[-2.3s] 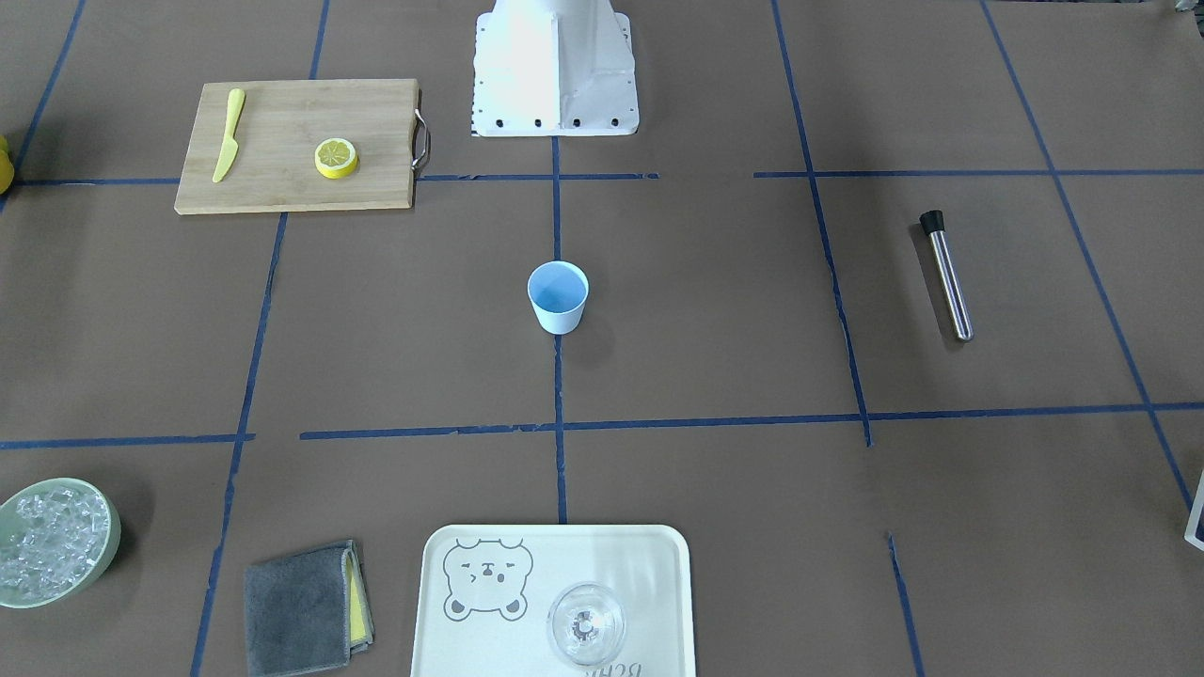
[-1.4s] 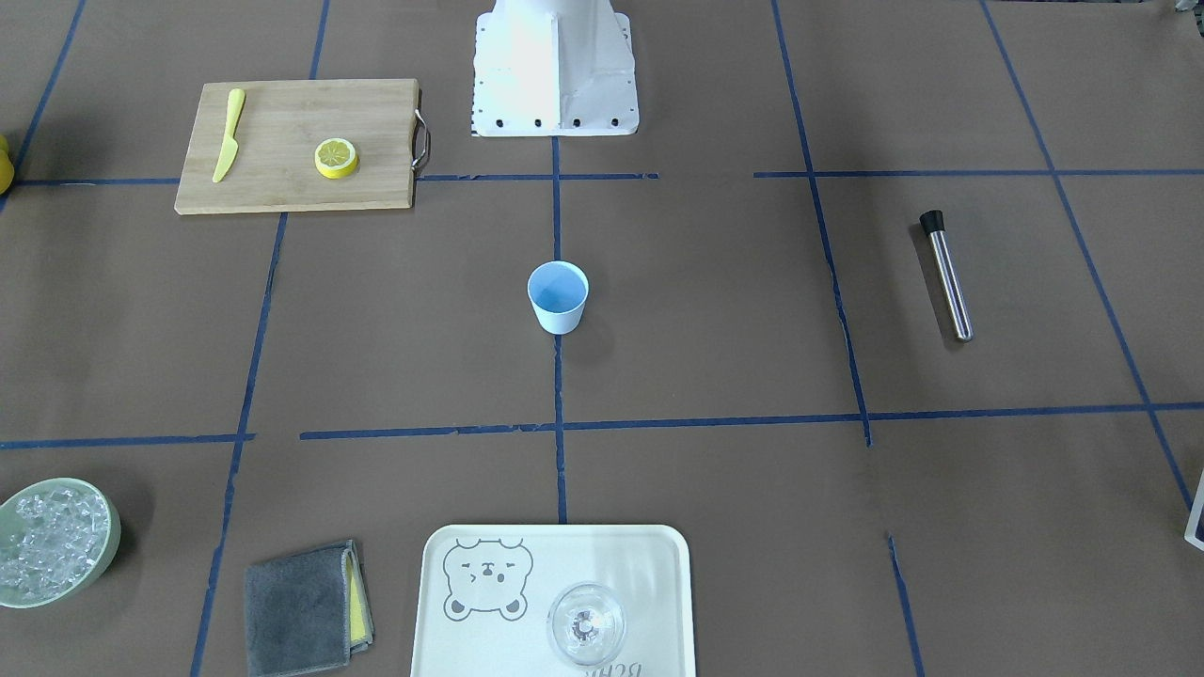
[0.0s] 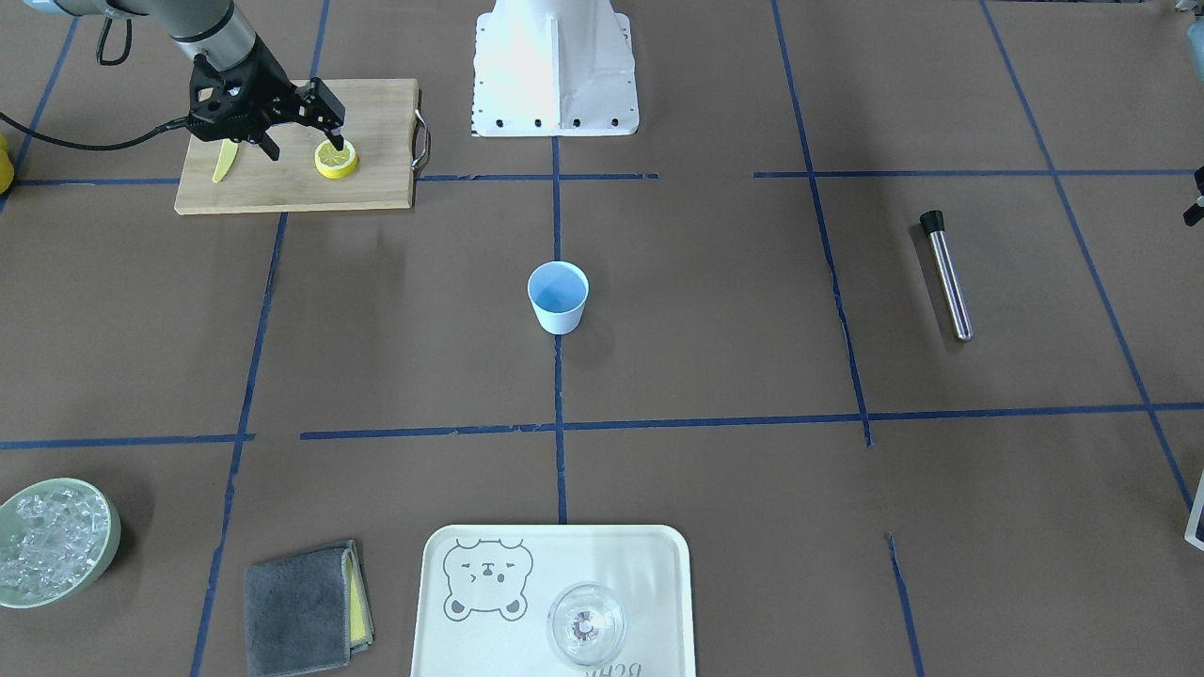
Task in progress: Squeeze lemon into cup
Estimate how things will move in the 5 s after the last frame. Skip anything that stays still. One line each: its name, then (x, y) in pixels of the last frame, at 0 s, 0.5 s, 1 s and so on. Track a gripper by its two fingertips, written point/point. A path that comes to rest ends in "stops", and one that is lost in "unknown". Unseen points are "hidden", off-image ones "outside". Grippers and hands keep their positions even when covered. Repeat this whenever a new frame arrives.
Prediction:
robot's right gripper: (338, 148)/(278, 157) (344, 156)/(284, 159) (352, 154)/(293, 157) (358, 156)/(300, 159) (360, 159)/(304, 161) (353, 163)/(313, 164) (346, 164)/(316, 165) (338, 163)/(311, 164) (330, 160)/(304, 161) (328, 165)/(301, 166) (349, 170)/(322, 172)

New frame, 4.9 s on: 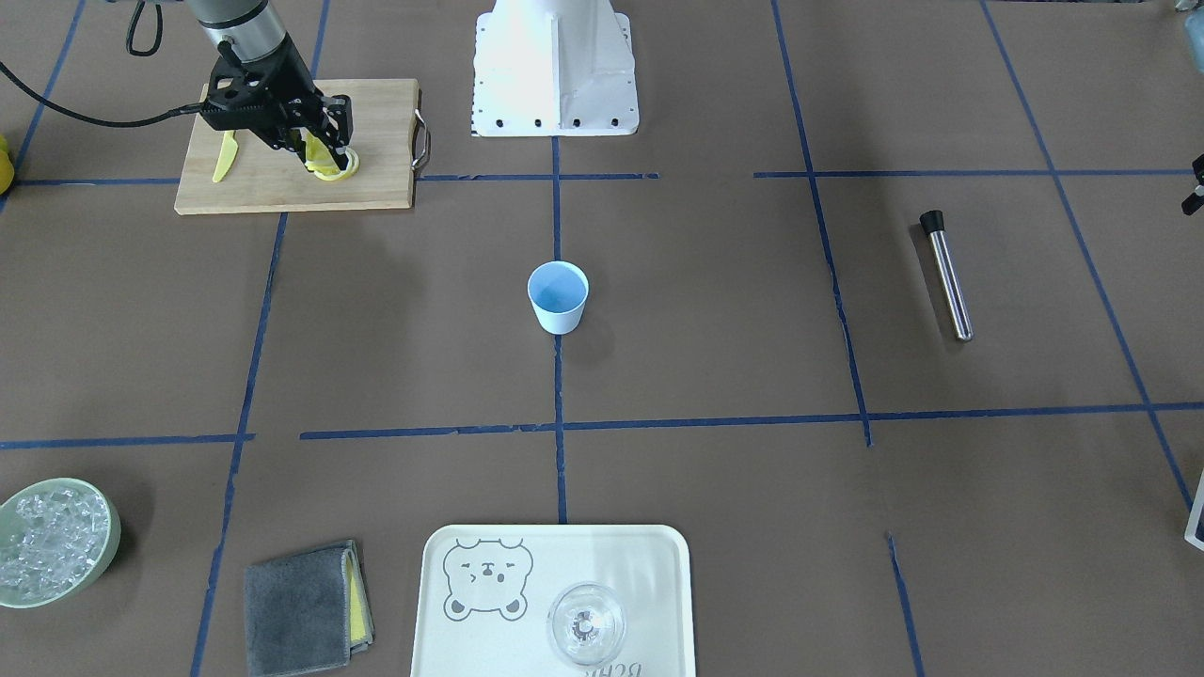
lemon slice: (318, 154) (392, 180) (466, 205) (518, 231) (536, 259) (549, 274) (557, 284) (557, 290) stops
robot's left gripper: outside/(1188, 210) outside/(1188, 211) outside/(1189, 210) outside/(1189, 211) outside/(1189, 211) outside/(1190, 209) outside/(1190, 207) outside/(1188, 208) outside/(1154, 227) (1085, 265)/(1027, 252) (1001, 263)/(946, 258)
robot's right gripper: (342, 167)/(315, 169) (407, 181)/(377, 180) (509, 216)/(478, 212) (557, 260)/(526, 253) (559, 274)/(528, 266) (573, 288)/(539, 281) (578, 288)/(537, 279) (581, 290)/(525, 277) (521, 268)/(455, 254) (405, 250)/(338, 241) (341, 258)/(272, 248)

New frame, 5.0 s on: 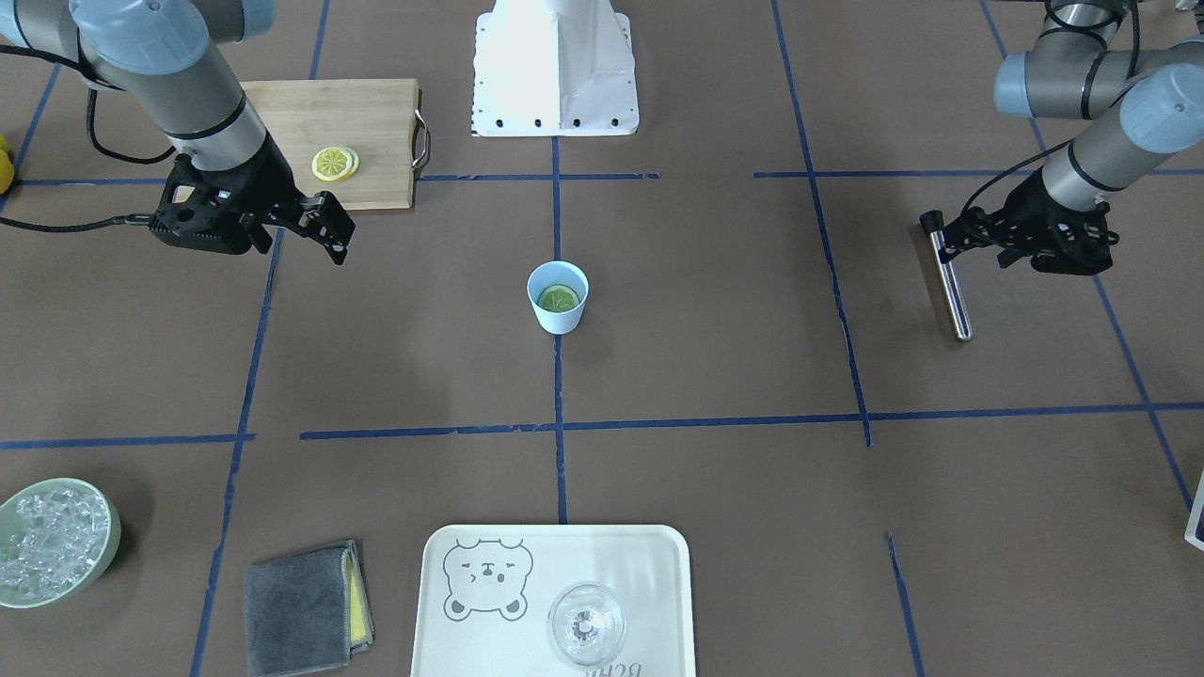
steel muddler with black tip: (946, 275) (946, 275) (947, 275) (949, 275) (899, 259) (807, 230) (721, 210) (649, 217) (577, 224) (534, 233) (537, 249)
robot's left gripper: (1000, 263)/(945, 259) (983, 291)/(926, 287) (988, 315)/(931, 310) (971, 319)/(945, 317) (941, 306)/(921, 302) (847, 268)/(825, 258) (664, 219)/(643, 203) (563, 237)/(544, 216) (540, 226)/(522, 208) (526, 228)/(506, 211) (531, 244)/(512, 227)
robot's right gripper: (341, 258)/(272, 248) (335, 259)/(266, 249) (337, 259)/(268, 250) (339, 259)/(270, 249) (339, 258)/(270, 248) (320, 249)/(251, 239) (282, 243)/(212, 230) (249, 244)/(179, 231) (239, 244)/(169, 230) stops

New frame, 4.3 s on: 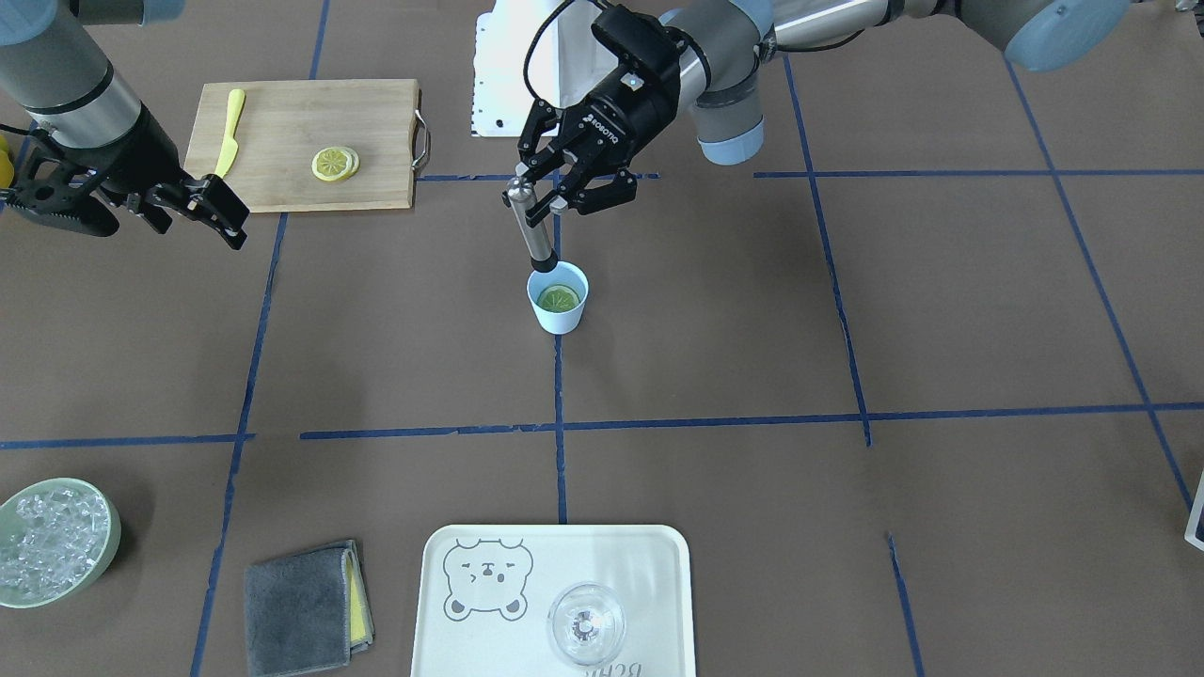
steel muddler with black tip: (532, 228) (536, 243) (540, 258) (542, 269) (544, 274) (545, 280) (544, 280) (540, 277) (530, 253) (593, 262) (690, 287)
robot's left gripper: (525, 224)/(506, 206) (529, 239)/(510, 222) (533, 253)/(514, 237) (536, 274)/(517, 259) (534, 281)/(517, 267) (535, 284)/(517, 270) (535, 286)/(518, 272) (530, 279)/(512, 265) (516, 245)/(496, 229) (534, 223)/(514, 205) (665, 277)/(641, 262)

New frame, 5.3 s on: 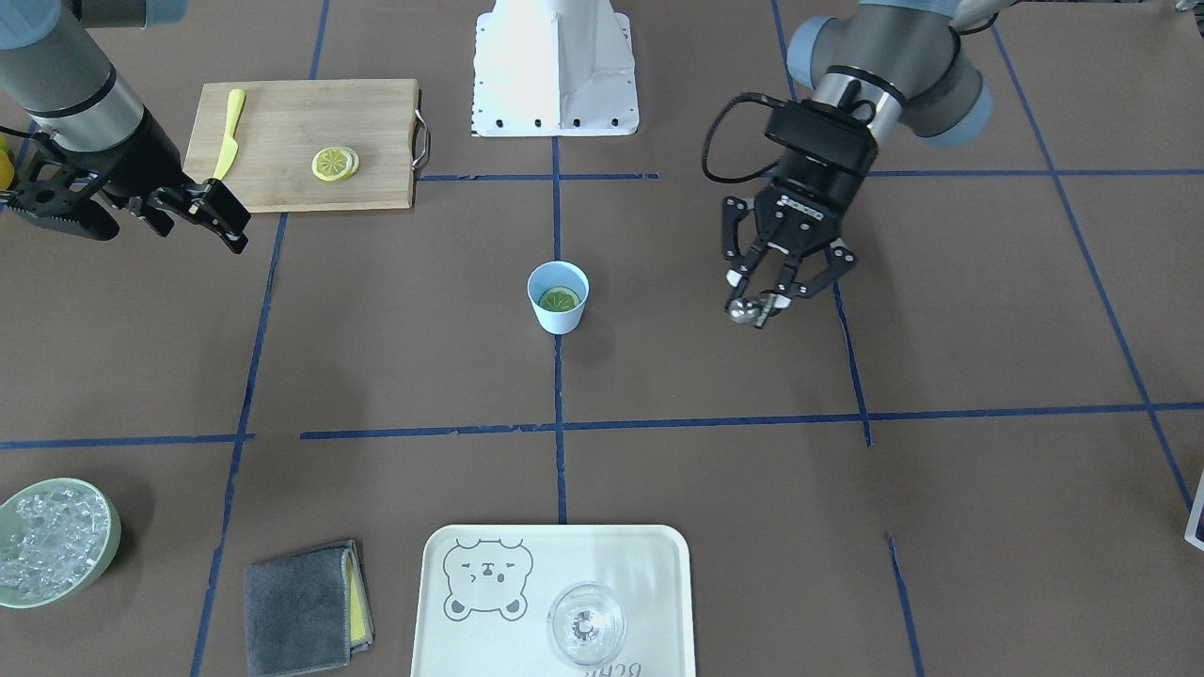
steel muddler with black tip: (751, 303) (850, 300) (949, 298) (968, 298) (954, 298) (939, 299) stops
robot's left gripper: (753, 329)/(729, 316) (931, 356)/(905, 344) (996, 347)/(971, 341) (994, 352)/(972, 351) (993, 353)/(973, 354) (955, 346)/(935, 346) (953, 345)/(934, 345) (953, 344)/(933, 344) (968, 343)/(918, 342) (1001, 324)/(934, 314) (1130, 327)/(1052, 310)
robot's right gripper: (239, 247)/(171, 231) (238, 247)/(169, 231) (237, 247)/(169, 231) (237, 248)/(168, 232) (236, 248)/(168, 232) (237, 248)/(168, 232) (236, 248)/(167, 232) (236, 249)/(167, 233) (236, 249)/(168, 233) (189, 253)/(118, 237) (42, 261)/outside

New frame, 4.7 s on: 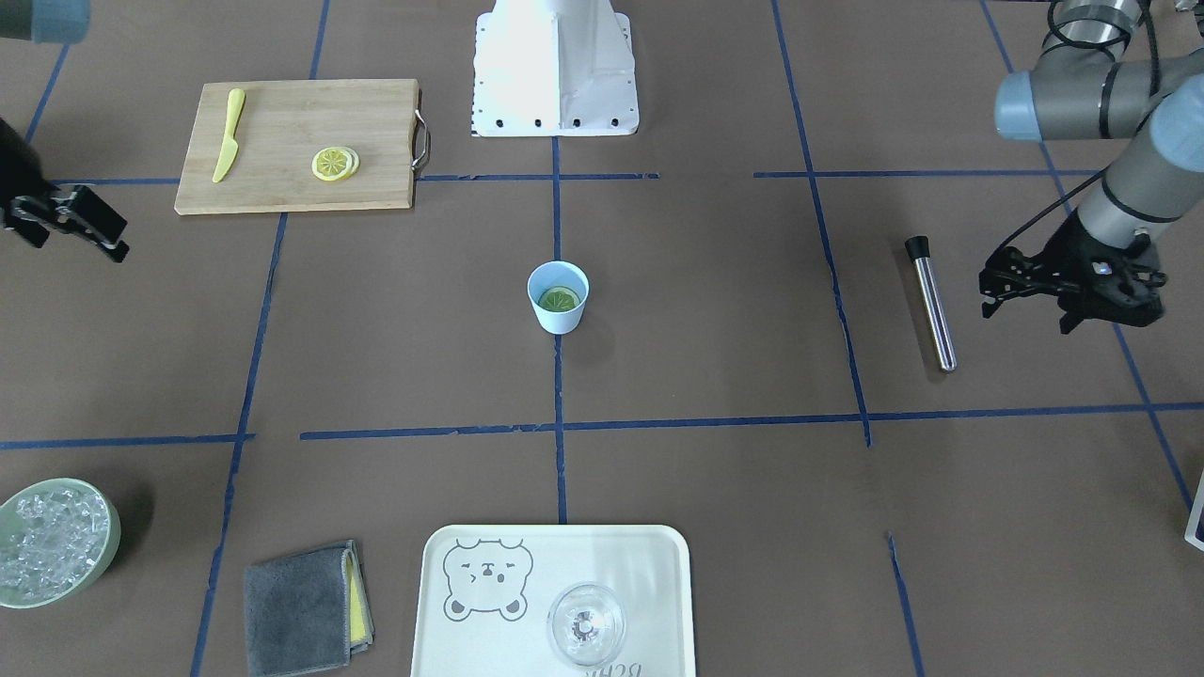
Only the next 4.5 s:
robot's left gripper: (1056, 327)/(985, 313) (1195, 315)/(1114, 298) outside outside outside outside outside stops
robot's right gripper: (123, 255)/(49, 242) outside outside outside outside outside outside stops

